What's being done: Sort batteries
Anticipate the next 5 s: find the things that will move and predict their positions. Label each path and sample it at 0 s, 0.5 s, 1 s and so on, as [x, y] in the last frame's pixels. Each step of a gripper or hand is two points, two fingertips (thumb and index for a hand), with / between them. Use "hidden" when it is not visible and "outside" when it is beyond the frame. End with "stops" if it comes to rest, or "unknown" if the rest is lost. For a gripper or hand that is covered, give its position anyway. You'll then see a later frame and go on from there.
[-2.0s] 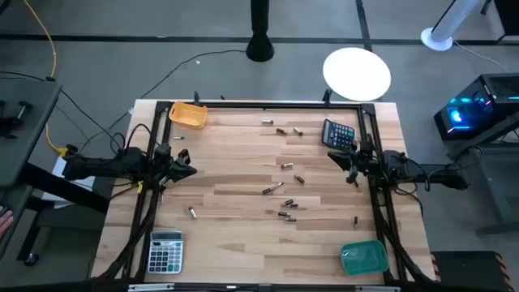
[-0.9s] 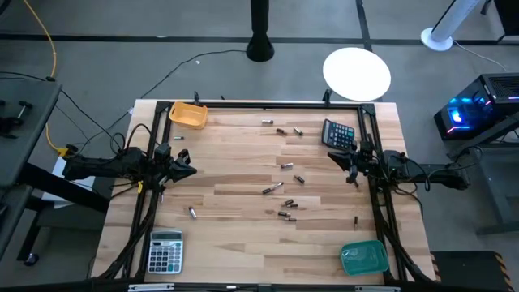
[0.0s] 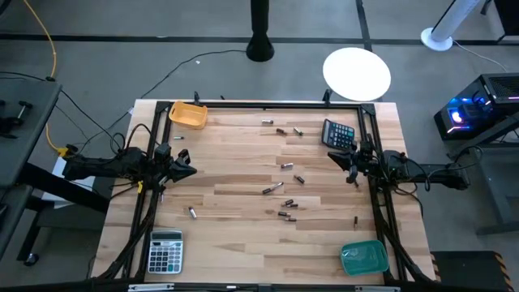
orange plastic tray: [188, 115] [188, 115] [188, 115] [188, 115] [188, 115] [188, 115] [190, 119] [192, 123] [206, 128] [224, 133] [238, 136]
robot's left gripper: [196, 172]/[196, 172] [196, 172]/[196, 172] [193, 156]/[193, 156] [206, 136]/[206, 136] [251, 139]/[251, 139] [202, 114]/[206, 115] [194, 115]/[198, 117] [204, 124]/[204, 124] [243, 139]/[243, 139] [215, 121]/[215, 121] [176, 134]/[180, 138]
robot's right gripper: [327, 154]/[327, 154] [327, 154]/[327, 154] [327, 154]/[327, 154] [327, 154]/[327, 154] [334, 142]/[334, 142] [327, 130]/[327, 130] [307, 112]/[307, 112] stops

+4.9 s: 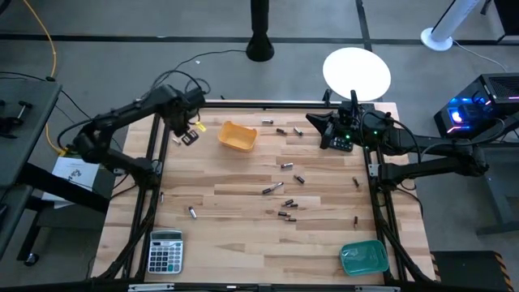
slim silver battery: [176, 141] [177, 141] [177, 141] hidden hidden hidden [247, 130] [245, 147] stops
robot's left gripper: [176, 131]/[179, 133] [174, 133]/[177, 143] [174, 139]/[174, 149] [176, 145]/[176, 146] [181, 143]/[181, 143] [225, 143]/[225, 143] [227, 136]/[230, 142] [198, 190]/[197, 199] [194, 205]/[189, 213] [198, 208]/[192, 216] [198, 207]/[197, 209]

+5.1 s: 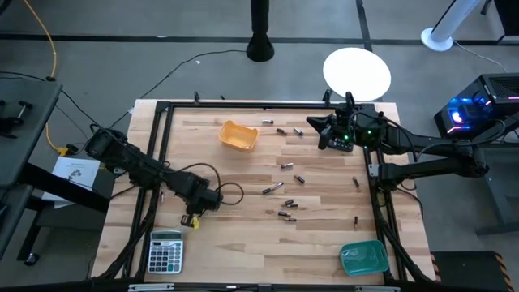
robot's left gripper: [201, 206]/[200, 207] [242, 135]/[242, 137] [225, 132]/[231, 140] [186, 177]/[195, 181] [171, 191]/[181, 191] [153, 192]/[161, 190] [157, 194]/[165, 193] [162, 193]/[169, 192] [182, 198]/[187, 196] [191, 195]/[194, 194] [209, 160]/[210, 160]

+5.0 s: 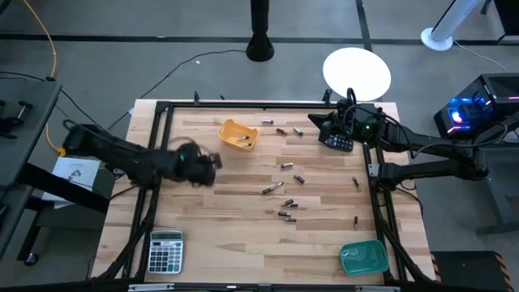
robot's left gripper: [209, 160]/[210, 160] [238, 121]/[239, 121] [247, 122]/[250, 125] [264, 108]/[268, 116] [262, 118]/[266, 125] [267, 117]/[270, 124] [264, 123]/[266, 128] [263, 124]/[265, 127] [264, 124]/[265, 127] stops

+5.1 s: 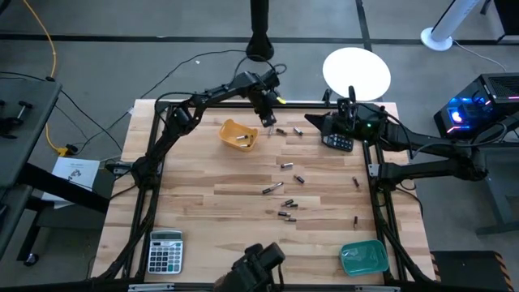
silver battery: [298, 131] [298, 131] [298, 131] [298, 131] hidden hidden hidden hidden [240, 132] stops
robot's left gripper: [268, 120]/[268, 120] [256, 97]/[256, 97] [257, 106]/[257, 106] [230, 121]/[230, 121] [214, 116]/[214, 116] [216, 116]/[216, 116] [201, 141]/[201, 141] [210, 147]/[210, 147] [213, 147]/[213, 147] stops
robot's right gripper: [305, 116]/[305, 116] [290, 122]/[290, 122] [294, 120]/[294, 120] [296, 127]/[296, 127] [296, 133]/[302, 129] [300, 134]/[301, 134] [265, 125]/[265, 124] [245, 130]/[247, 129] [252, 118]/[259, 116] [267, 128]/[274, 127] [271, 128]/[274, 127]

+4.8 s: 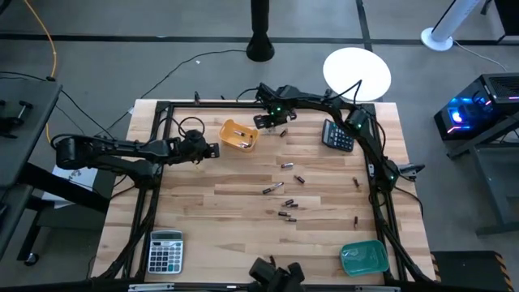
silver battery: [270, 128] hidden hidden [241, 137] stops
black and copper battery: [284, 132] [288, 134] [293, 135] [298, 136] [301, 137] stops
hand on the right: outside outside outside outside [270, 283]/[285, 275] [261, 279]/[277, 271] [268, 268]/[283, 262] [286, 273]/[300, 266] [299, 277]/[312, 270] [305, 274]/[318, 266] [304, 274]/[317, 267]
robot's right gripper: [268, 128]/[274, 126] [275, 129]/[276, 128] [247, 123]/[248, 123] [237, 126]/[242, 123] [267, 111]/[273, 111] [257, 110]/[263, 111] [262, 109]/[263, 109] [282, 109]/[282, 109] [289, 110]/[289, 110] [298, 104]/[298, 104] [295, 112]/[295, 112]

